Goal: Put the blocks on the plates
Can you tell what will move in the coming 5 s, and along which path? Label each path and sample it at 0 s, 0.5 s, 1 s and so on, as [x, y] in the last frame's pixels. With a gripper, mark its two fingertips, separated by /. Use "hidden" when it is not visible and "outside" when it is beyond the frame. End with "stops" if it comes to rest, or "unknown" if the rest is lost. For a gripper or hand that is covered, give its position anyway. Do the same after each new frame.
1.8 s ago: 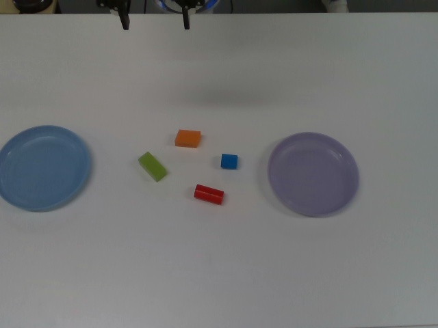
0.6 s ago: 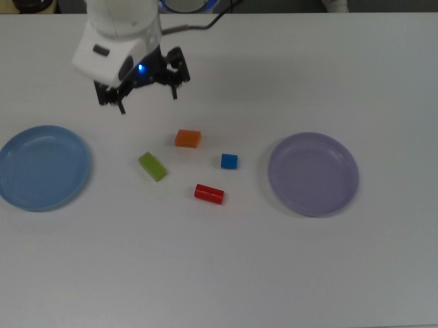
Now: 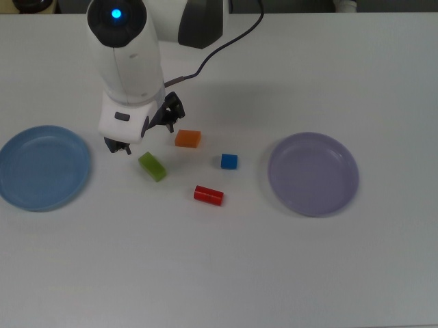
green block: [153, 167] [153, 167] [153, 167] [153, 167] [152, 169] [130, 164] [63, 154] [29, 156] [38, 164] stops
gripper: [129, 151]/[168, 131] [130, 161]/[165, 141] [134, 168]/[164, 151] [139, 171]/[158, 160] [143, 170]/[155, 163] [135, 165]/[148, 160] [52, 152]/[68, 150] [22, 155]/[38, 155] [24, 157]/[45, 157] [23, 143]/[67, 142] [106, 122]/[149, 120]

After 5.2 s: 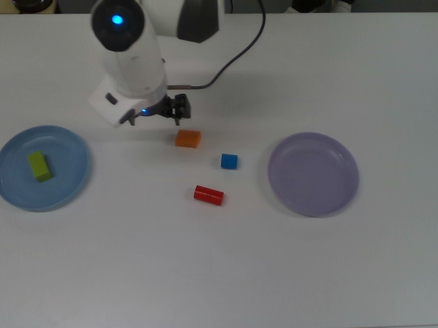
orange block: [188, 139] [188, 139] [188, 139] [183, 146] [121, 151] [60, 153] stops
gripper: [133, 123]/[174, 123] [163, 127]/[202, 127] [175, 139]/[205, 138] [173, 145]/[195, 145] [83, 148]/[106, 151] [52, 150]/[74, 155] [37, 149]/[77, 156] [128, 173]/[170, 169] [163, 172]/[205, 171] [197, 171]/[237, 176] [195, 187]/[234, 194]

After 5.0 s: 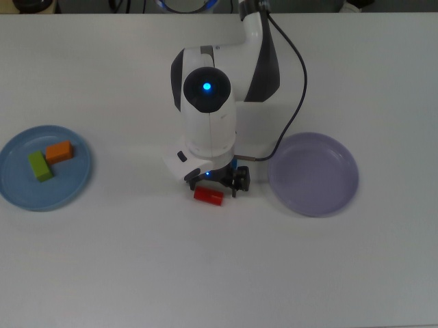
red cylinder block: [209, 195] [212, 199] [243, 190] [304, 170] [309, 168] stops
blue cube: [229, 161] [229, 161] hidden [229, 161] [229, 161] [229, 161] [229, 161] [229, 161] [228, 162] [244, 161] [295, 158]
gripper: [195, 187]/[234, 194] [200, 199]/[227, 204] [220, 196]/[249, 199] [296, 172]/[324, 169] [294, 168]/[325, 165] [271, 150]/[311, 148] [225, 143]/[264, 145] [208, 157]/[243, 158] [216, 163]/[235, 163] [226, 163]/[243, 162] [294, 160]/[310, 157]

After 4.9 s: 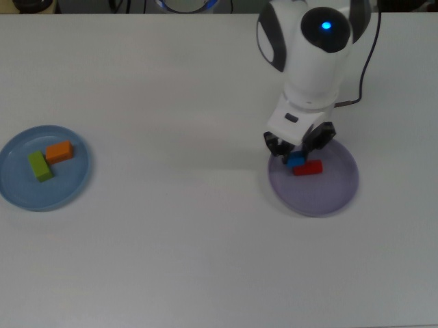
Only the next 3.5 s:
red cylinder block: [307, 167] [309, 173] [313, 182] [312, 180] [308, 172] [305, 164] stops
gripper: [285, 161]/[301, 158] [296, 158]/[323, 153] [269, 144]/[311, 141] [190, 97]/[237, 104] [136, 33]/[187, 45] [112, 20]/[166, 29] [106, 26]/[159, 34] [111, 27]/[164, 34]

